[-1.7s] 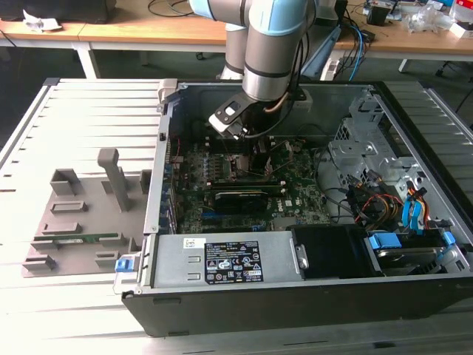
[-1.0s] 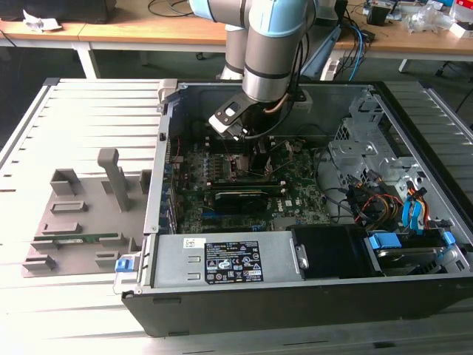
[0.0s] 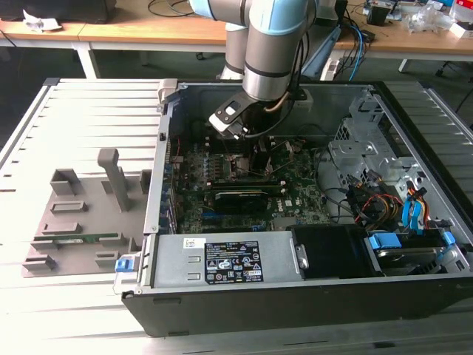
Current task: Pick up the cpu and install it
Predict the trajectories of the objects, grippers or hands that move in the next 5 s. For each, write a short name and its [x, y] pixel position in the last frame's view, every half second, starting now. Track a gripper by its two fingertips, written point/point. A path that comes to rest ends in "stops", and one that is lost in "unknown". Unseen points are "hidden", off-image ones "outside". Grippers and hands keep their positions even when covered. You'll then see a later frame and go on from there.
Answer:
gripper: [253, 178]/[249, 160] [252, 172]/[248, 156] [250, 158]/[250, 158] [251, 153]/[251, 152] [252, 143]/[252, 143] [252, 143]/[252, 143] [254, 143]/[254, 143] [259, 143]/[259, 142] [266, 142]/[265, 142] [274, 142]/[274, 142] [282, 142]/[282, 142]

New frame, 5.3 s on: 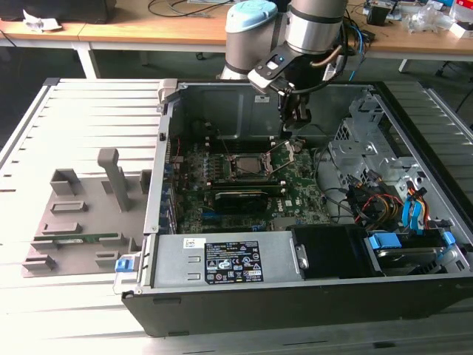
gripper: [284, 142]/[284, 142] [290, 142]/[290, 141] [294, 141]/[294, 141] [299, 142]/[299, 141] [302, 145]/[302, 144] [301, 150]/[301, 150] [299, 154]/[299, 153] [298, 154]/[298, 154] [297, 154]/[297, 154] [295, 154]/[295, 154] [293, 154]/[292, 154]

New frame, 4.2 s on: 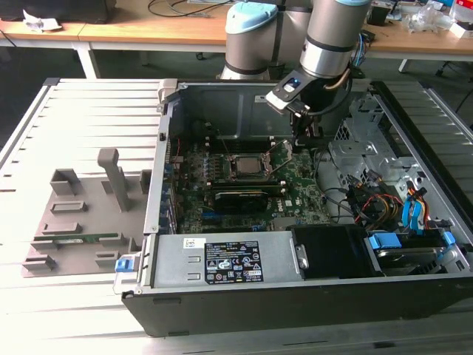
metal CPU socket cover: [279, 157] [278, 156] [277, 156] [276, 155] [274, 155] [272, 154] [268, 154] [261, 156] [255, 160] [249, 165] [249, 165]
gripper: [296, 154]/[296, 154] [294, 154]/[294, 154] [292, 154]/[292, 154] [290, 154]/[290, 154] [286, 154]/[285, 154] [280, 155]/[280, 154] [276, 155]/[276, 155] [273, 155]/[273, 155] [270, 155]/[270, 155] [268, 156]/[268, 155] [265, 156]/[265, 156]

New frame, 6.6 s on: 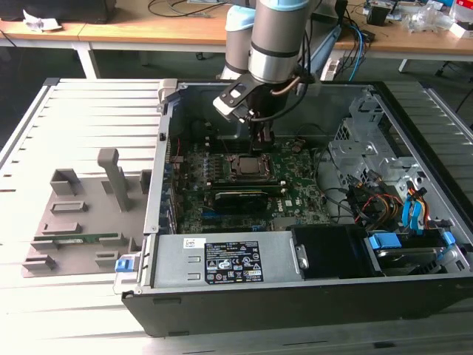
gripper: [254, 159]/[254, 159] [249, 163]/[249, 162] [242, 167]/[242, 167] [240, 169]/[240, 168] [240, 169]/[240, 169] [248, 168]/[248, 168] [249, 167]/[249, 166] [250, 164]/[249, 164] [250, 160]/[250, 160] [250, 157]/[250, 157] [251, 154]/[250, 153]

